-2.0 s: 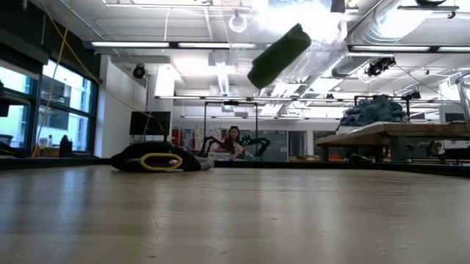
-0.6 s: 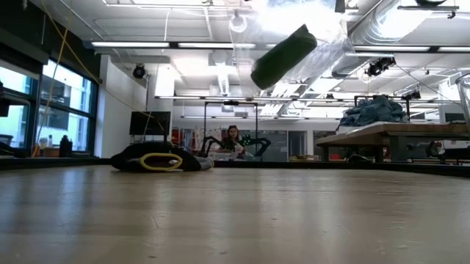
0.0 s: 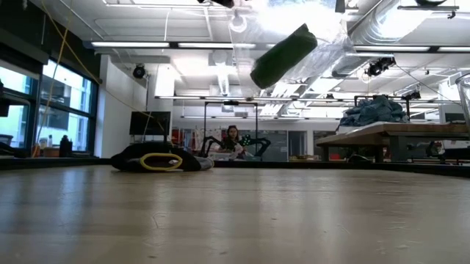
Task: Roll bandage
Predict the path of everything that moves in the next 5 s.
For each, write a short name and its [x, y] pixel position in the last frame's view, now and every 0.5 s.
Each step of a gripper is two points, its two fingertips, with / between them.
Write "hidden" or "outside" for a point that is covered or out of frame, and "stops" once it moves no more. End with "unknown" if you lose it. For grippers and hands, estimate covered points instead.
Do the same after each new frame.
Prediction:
green bandage roll: [283, 57] [283, 59] [280, 60] [284, 62] [283, 62] [283, 61] [282, 65] [278, 61] [265, 60] [249, 62] [221, 60]
clear plastic zip bag: [289, 40] [289, 41] [287, 41] [289, 43] [289, 42] [289, 41] [287, 43] [281, 41] [268, 41] [251, 41] [223, 39]
robot's left gripper: [232, 5]/outside [229, 6]/[229, 5] [220, 6]/[220, 6] [200, 9]/[200, 9] outside [240, 12]/[239, 5] [236, 6]/[236, 6] [225, 14]/[225, 14] [206, 12]/[206, 12] [190, 15]/[190, 15] [177, 4]/[177, 4]

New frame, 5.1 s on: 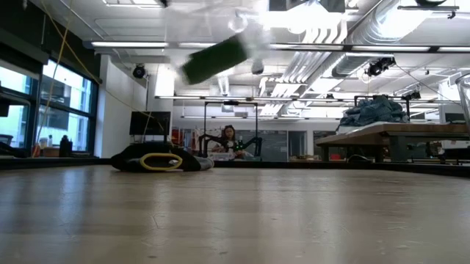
green bandage roll: [214, 59] [210, 50] [205, 40] [202, 38] [204, 47] [206, 52] [201, 45] [213, 46] [249, 65] [285, 84] [312, 99]
clear plastic zip bag: [217, 38] [213, 34] [208, 30] [205, 29] [207, 32] [209, 34] [206, 32] [221, 33] [263, 43] [304, 52] [321, 68]
clear plastic bin: [466, 117] [466, 117] [466, 117] [466, 117] [462, 124] [425, 144] [352, 144] [297, 142] stops
robot's left gripper: [172, 3]/[172, 3] outside outside outside outside outside outside outside outside [254, 47]/[254, 47] [284, 21]/[284, 21]
robot's right gripper: outside outside outside outside outside [376, 141]/[376, 141] [267, 146]/[267, 146] [279, 97]/[279, 97] [364, 46]/[364, 46] [383, 47]/[383, 47] [387, 49]/[387, 49]

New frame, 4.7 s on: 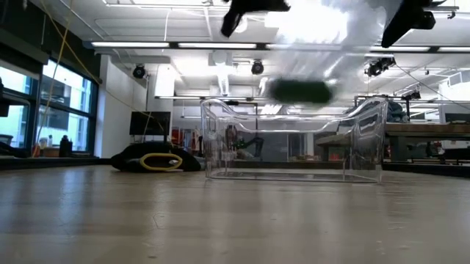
green bandage roll: [300, 92] [320, 104] [324, 124] [303, 158] stops
clear plastic zip bag: [320, 56] [322, 77] [318, 103] [304, 136] stops
robot's left gripper: [283, 19]/[283, 19] [279, 38]/[279, 38] [245, 70]/[245, 70] [238, 114]/[238, 114] [232, 79]/[235, 74] [196, 46]/[201, 28] [154, 99]/[155, 82] [128, 144]/[130, 131] stops
robot's right gripper: [383, 47]/[383, 47] [388, 49]/[388, 49] [388, 49]/[388, 49] [388, 49]/[388, 49] [388, 48]/[388, 48] [403, 38]/[403, 38] [372, 50]/[372, 50] [383, 53]/[383, 53] [365, 24]/[365, 24] [378, 48]/[378, 48] [396, 42]/[396, 42]

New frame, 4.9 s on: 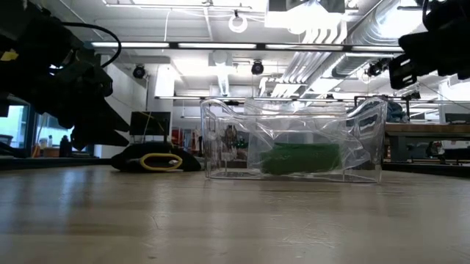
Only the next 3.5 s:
robot's left gripper: [128, 144]/[129, 132] [128, 144]/[129, 131] [128, 136]/[128, 123] [127, 77]/[120, 63] [123, 68]/[111, 57] stops

